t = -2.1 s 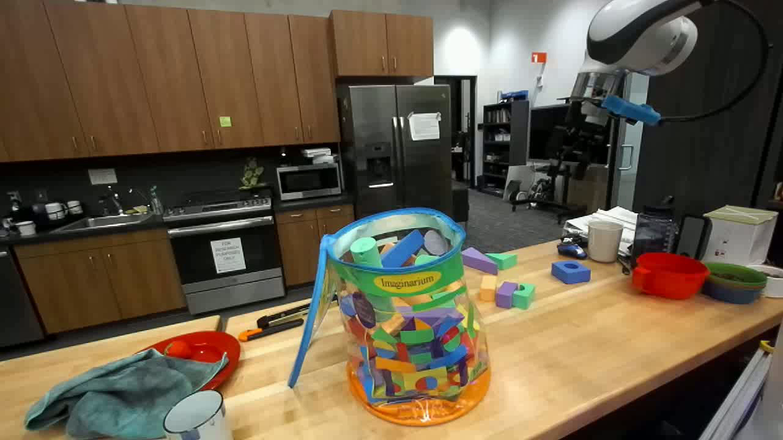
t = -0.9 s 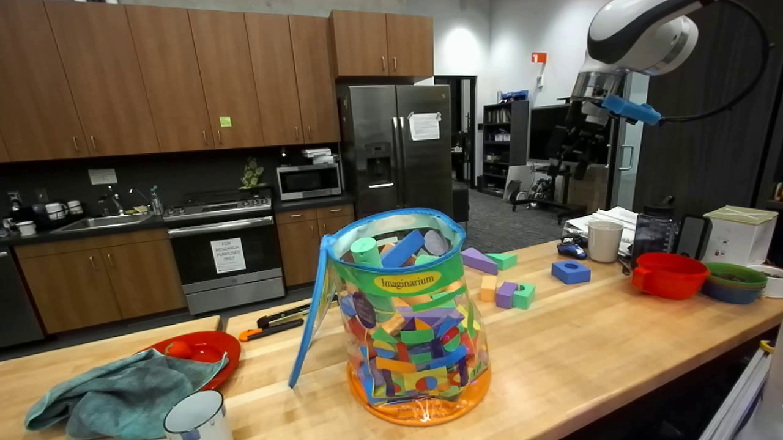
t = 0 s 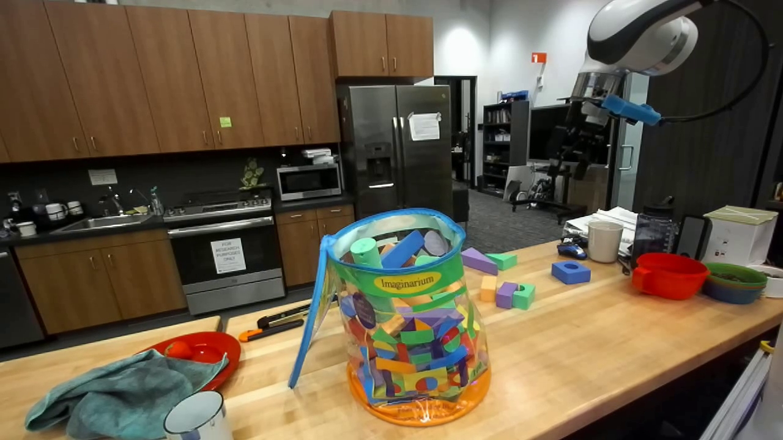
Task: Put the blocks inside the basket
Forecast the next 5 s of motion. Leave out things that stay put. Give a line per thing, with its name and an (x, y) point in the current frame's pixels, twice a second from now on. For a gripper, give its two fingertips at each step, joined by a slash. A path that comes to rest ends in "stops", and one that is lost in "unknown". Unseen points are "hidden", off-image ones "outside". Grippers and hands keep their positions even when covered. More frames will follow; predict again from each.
black two-finger gripper: (549, 175)/(577, 180) (549, 175)/(577, 180) (542, 175)/(571, 179) (533, 175)/(562, 179) (524, 175)/(554, 179) (526, 189)/(557, 193) (530, 206)/(561, 210) (532, 216)/(560, 222) (532, 218)/(559, 224) (537, 229)/(565, 232) (544, 244)/(574, 243)

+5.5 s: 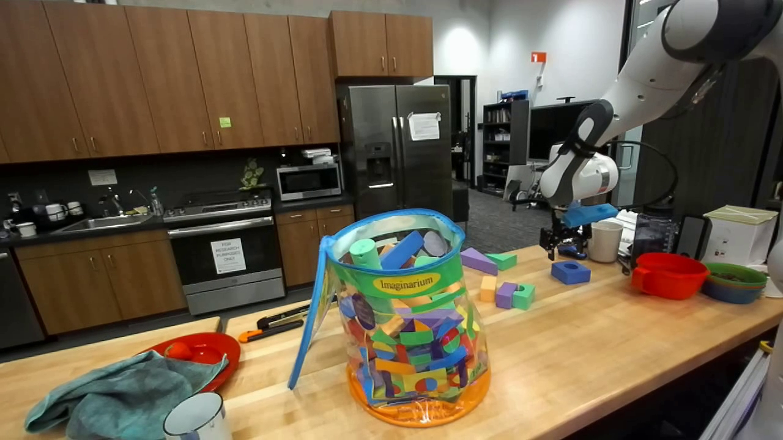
blue foam block with round hole: (570, 273) (567, 273) (563, 273) (561, 272) (568, 251) (551, 224) (531, 202) (523, 192) (514, 190) (498, 188) (480, 186)
black two-finger gripper: (552, 260)/(582, 254) (548, 266)/(575, 259) (545, 273)/(567, 264) (545, 274)/(562, 265) (557, 252)/(570, 244) (541, 225)/(553, 217) (521, 202)/(533, 194) (514, 193)/(526, 184) (505, 192)/(516, 182) (492, 191)/(502, 180) (476, 189)/(485, 178)

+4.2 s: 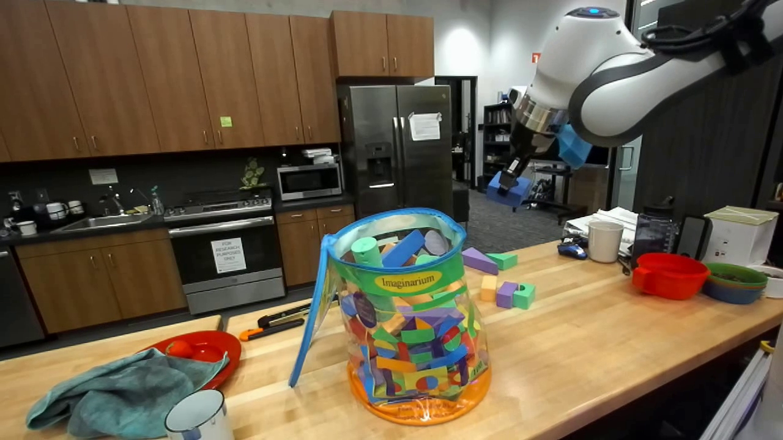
blue foam block with round hole: (509, 189) (491, 187) (473, 185) (446, 207) (414, 246) (425, 268) (436, 291) stops
black two-finger gripper: (502, 192)/(511, 181) (486, 190)/(495, 179) (470, 188)/(479, 177) (447, 189)/(459, 175) (418, 192)/(437, 174) (426, 179)/(445, 169) (433, 166)/(454, 165) (497, 165)/(515, 165) (517, 180)/(532, 179) (524, 187)/(538, 185) (540, 199)/(555, 196)

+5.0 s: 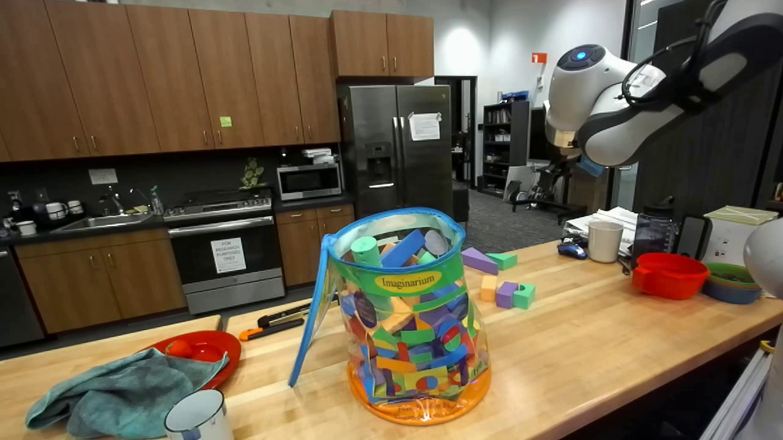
black two-finger gripper: (540, 199)/(555, 196) (553, 208)/(569, 202) (552, 226)/(568, 217) (551, 233)/(566, 224) (547, 243)/(565, 232) (525, 264)/(550, 248) (521, 269)/(547, 252) (520, 263)/(548, 247) (505, 251)/(534, 238) (497, 254)/(526, 241) (497, 267)/(526, 254)

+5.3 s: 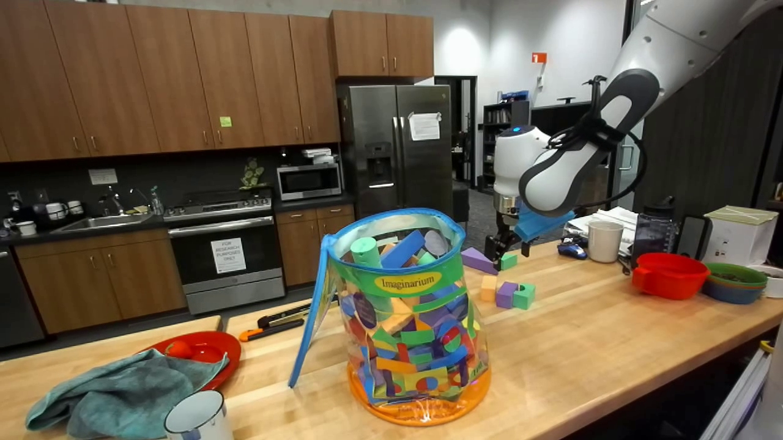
black two-finger gripper: (497, 270)/(526, 257) (507, 280)/(535, 264) (510, 285)/(538, 269) (513, 290)/(540, 273) (515, 294)/(542, 277) (512, 295)/(539, 278) (508, 295)/(534, 279) (504, 296)/(529, 280) (502, 294)/(529, 278) (504, 294)/(530, 277) (508, 299)/(534, 282)

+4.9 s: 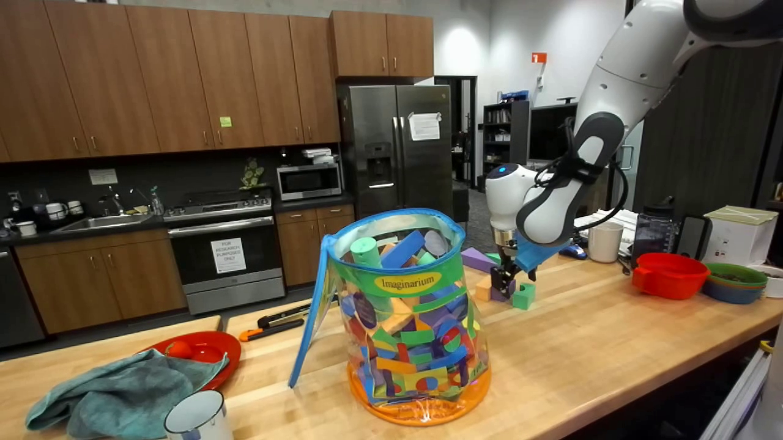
green notched foam block: (524, 296) (526, 296) (519, 292) (513, 286) (508, 273) (489, 239) (461, 205) (429, 184) (408, 188) (422, 243) (431, 257)
black two-finger gripper: (507, 298)/(533, 281) (516, 306)/(541, 289) (514, 306)/(529, 293) (508, 301)/(520, 289) (505, 287)/(515, 275) (487, 253)/(497, 241) (457, 217)/(468, 206) (428, 198)/(437, 185) (410, 209)/(416, 192) (412, 224)/(423, 198) (414, 205)/(429, 183)

